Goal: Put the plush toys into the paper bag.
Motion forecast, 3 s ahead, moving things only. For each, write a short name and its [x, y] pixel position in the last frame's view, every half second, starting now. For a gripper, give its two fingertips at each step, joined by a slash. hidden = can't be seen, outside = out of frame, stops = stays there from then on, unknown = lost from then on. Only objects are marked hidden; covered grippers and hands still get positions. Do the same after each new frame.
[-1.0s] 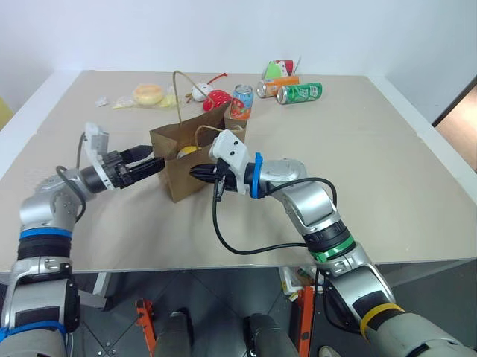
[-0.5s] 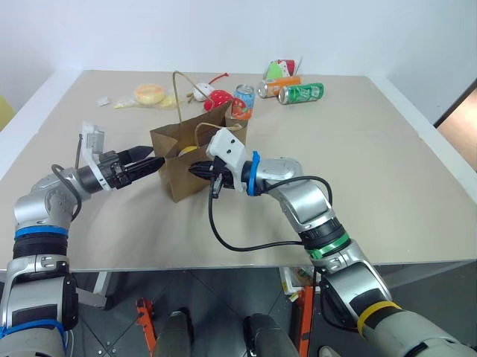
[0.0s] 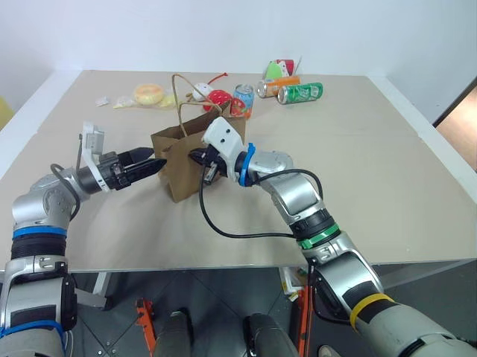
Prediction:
brown paper bag: [199, 150] [201, 151] [205, 152] [205, 153] [205, 158] [212, 171] [219, 184]
left gripper: [155, 150]/[167, 161] [162, 151]/[174, 163] [177, 157]/[191, 170] [174, 164]/[180, 164] [167, 162]/[173, 166] [163, 159]/[170, 172] [159, 156]/[167, 177]
right gripper: [188, 155]/[190, 152] [189, 152]/[192, 150] [190, 151]/[192, 149] [209, 157]/[211, 154] [250, 169]/[251, 166] [280, 179]/[281, 176] [310, 188]/[311, 186]

